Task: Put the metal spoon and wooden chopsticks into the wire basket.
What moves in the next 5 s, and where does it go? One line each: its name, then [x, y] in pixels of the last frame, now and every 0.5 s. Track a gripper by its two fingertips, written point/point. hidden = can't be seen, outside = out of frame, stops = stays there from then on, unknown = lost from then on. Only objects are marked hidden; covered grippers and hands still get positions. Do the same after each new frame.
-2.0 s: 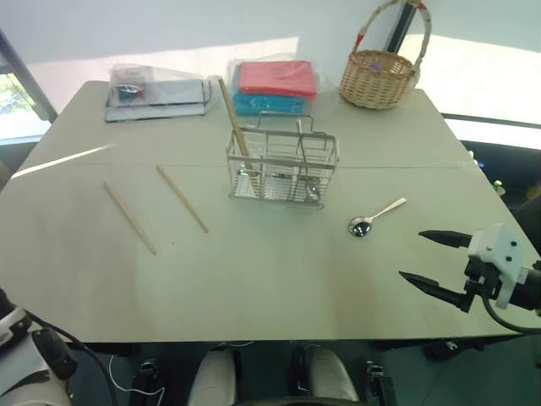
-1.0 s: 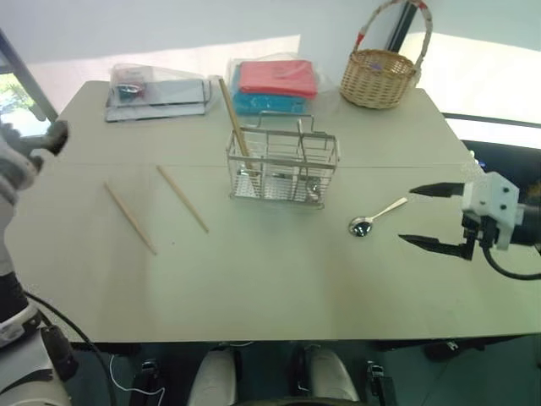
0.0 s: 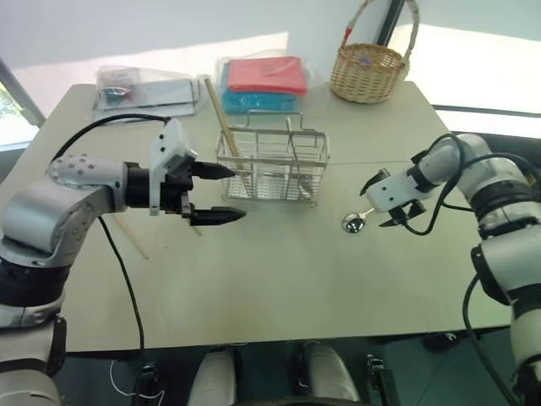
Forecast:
metal spoon: [376, 217] [376, 217] [362, 211] [378, 93] [341, 86] [312, 144] [308, 158] stops
left gripper: [236, 173]/[247, 213] [236, 186]/[246, 226] [236, 178]/[247, 219] [221, 150]/[238, 187] [219, 135]/[239, 173] [217, 129]/[237, 167] [130, 82]/[167, 93] [81, 143]/[114, 142] [85, 182]/[114, 175] [96, 193]/[113, 187] [106, 183]/[111, 180]
right gripper: [359, 195]/[379, 226] [360, 210]/[372, 223] [357, 211]/[360, 216] [374, 86]/[373, 92] [341, 76]/[337, 83] [333, 107]/[306, 126] [352, 86]/[331, 133] [324, 134]/[313, 185] [318, 166]/[307, 216] [319, 173]/[308, 222] [321, 176]/[309, 224]

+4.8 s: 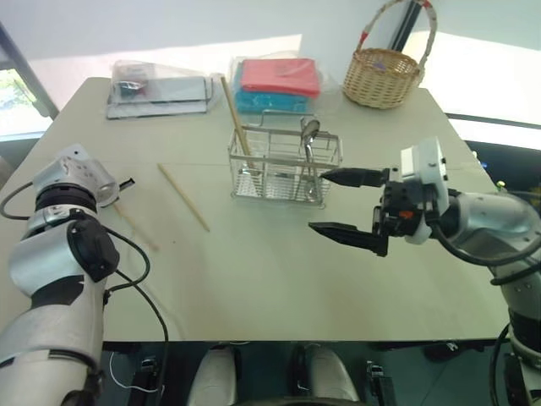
wooden chopstick: [128, 218] [134, 192] [207, 92] [249, 82] [258, 111] [259, 117] stops
wooden chopstick: [183, 199] [183, 199] [183, 199] [183, 199] [183, 199] [183, 199] [183, 199] [181, 200] [167, 195] [160, 148] [208, 92]
left gripper: [104, 195]/[109, 192] [109, 165]/[114, 162] [194, 47]/[200, 46] [247, 39]/[253, 41] [245, 38]/[267, 40] [194, 83]/[225, 81] [143, 172]/[170, 165] [157, 182]/[170, 178] [147, 173]/[153, 171] [141, 116]/[146, 114] [199, 44]/[204, 43]
right gripper: [320, 176]/[308, 224] [322, 177]/[310, 225] [328, 176]/[311, 222] [335, 172]/[315, 215] [338, 166]/[317, 207] [332, 164]/[312, 205] [323, 168]/[304, 210] [325, 175]/[305, 216] [328, 174]/[307, 215] [332, 174]/[310, 215] [334, 174]/[312, 214]

